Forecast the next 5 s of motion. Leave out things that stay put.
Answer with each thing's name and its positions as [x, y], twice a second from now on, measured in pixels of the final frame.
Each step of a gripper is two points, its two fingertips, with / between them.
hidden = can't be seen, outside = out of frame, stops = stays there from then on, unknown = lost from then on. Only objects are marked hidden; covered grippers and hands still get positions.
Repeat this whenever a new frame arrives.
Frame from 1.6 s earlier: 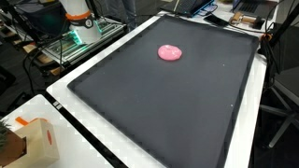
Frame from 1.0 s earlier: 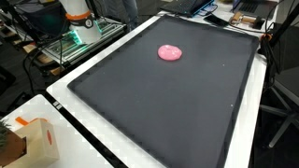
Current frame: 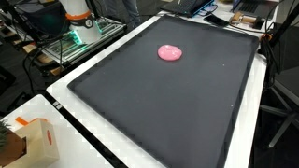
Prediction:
thin wooden stick: [179, 0] [178, 13] [177, 26] [177, 36] [176, 44] [174, 47] [174, 48] [174, 46] [176, 38] [177, 30] [177, 22]
gripper: outside [184, 3]/[185, 2] [178, 21]/[178, 20] [178, 33]/[178, 31] [177, 41]/[177, 40] [175, 46]/[175, 44] [174, 47]/[175, 46] [175, 47]/[175, 45] [177, 44]/[177, 42] [179, 31]/[180, 30] [178, 10]/[178, 9]

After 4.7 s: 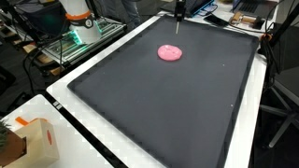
thin wooden stick: [178, 27] [177, 19] [176, 11] [175, 4] [174, 11] [172, 18] [169, 24] [162, 31] [158, 37] hidden [155, 50]
gripper: [179, 21]/[179, 20] [176, 2]/[176, 2] outside outside [179, 2]/[179, 0] [176, 14]/[176, 12] [169, 24]/[170, 21] [162, 30]/[163, 27] [158, 37]/[158, 34] [156, 41]/[156, 38] [156, 45]/[156, 43]

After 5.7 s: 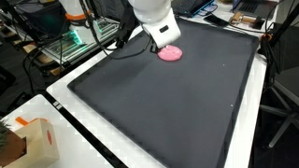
thin wooden stick: [159, 51] [164, 47] [170, 40] [175, 32] [177, 29] [179, 29] [177, 34] [177, 38] [177, 40] stops
gripper: [160, 48]/[161, 45] [165, 46]/[166, 44] [172, 38]/[172, 36] [177, 29]/[177, 27] [181, 23]/[181, 22] [182, 24]/[182, 23] [180, 29]/[180, 29] [180, 33]/[179, 33] [181, 36]/[180, 36] stops

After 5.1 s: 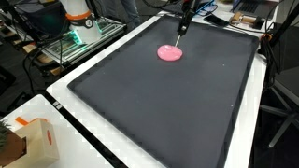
thin wooden stick: [178, 41] [178, 39] [178, 34] [179, 22] [181, 8] [182, 1] [182, 1] [177, 8] [171, 16] [169, 25] [166, 34]
gripper: [182, 35]/[181, 35] [183, 34]/[182, 34] [182, 29]/[182, 29] [182, 17]/[182, 17] [185, 2]/[185, 1] outside outside outside [174, 11]/[173, 10] [171, 26]/[170, 24] [167, 32]/[166, 31]

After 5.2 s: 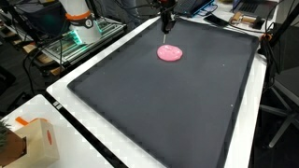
thin wooden stick: [165, 38] [166, 42] [166, 44] [165, 45] [165, 45] [166, 44] [167, 39] [167, 28] [167, 15] [169, 7] [170, 5]
gripper: [166, 34]/[166, 32] [167, 38]/[166, 37] [167, 40]/[166, 39] [166, 41]/[166, 40] [166, 41]/[166, 40] [167, 41]/[166, 40] [169, 35]/[168, 34] [168, 23]/[167, 22] [169, 9]/[168, 8] outside outside

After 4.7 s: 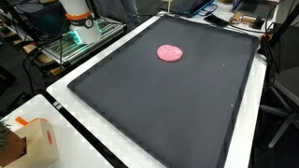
thin wooden stick: [169, 5] [171, 5] [169, 13] [166, 22] [163, 31] hidden hidden hidden hidden hidden [168, 46]
gripper: outside outside [174, 8]/[174, 6] [170, 19]/[170, 16] [163, 25]/[163, 22] [159, 35]/[158, 32] [157, 43]/[157, 40] [158, 49]/[158, 46] [160, 51]/[160, 48] [164, 48]/[164, 45] [170, 39]/[170, 36]

